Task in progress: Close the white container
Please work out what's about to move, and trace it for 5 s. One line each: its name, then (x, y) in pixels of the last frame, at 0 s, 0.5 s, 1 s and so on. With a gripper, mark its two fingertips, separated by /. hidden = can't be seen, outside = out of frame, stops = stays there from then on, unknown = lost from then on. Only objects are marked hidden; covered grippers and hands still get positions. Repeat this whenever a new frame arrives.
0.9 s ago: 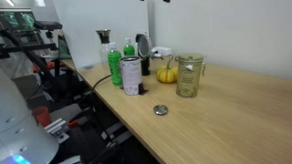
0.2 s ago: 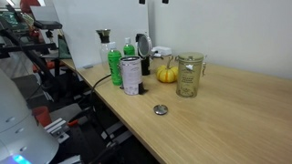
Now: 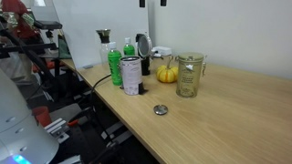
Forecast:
gripper: (163, 6)/(143, 8) (156, 15)/(140, 16) (154, 21)/(140, 22) (155, 31)/(141, 32) (154, 36)/(139, 36) (153, 39)/(145, 39) (151, 38)/(151, 38) (153, 38)/(153, 38) (147, 39)/(147, 39) (143, 37)/(143, 37) (146, 33)/(146, 33)

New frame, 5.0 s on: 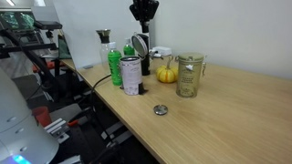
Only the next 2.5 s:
hinged lid of white container: (140, 46) (140, 46) (139, 46) (138, 48) (129, 56) (129, 56)
gripper: (146, 33)/(146, 33) (139, 33)/(139, 33) (134, 36)/(134, 36) (135, 36)/(134, 36) (125, 41)/(125, 41) (123, 37)/(122, 37)

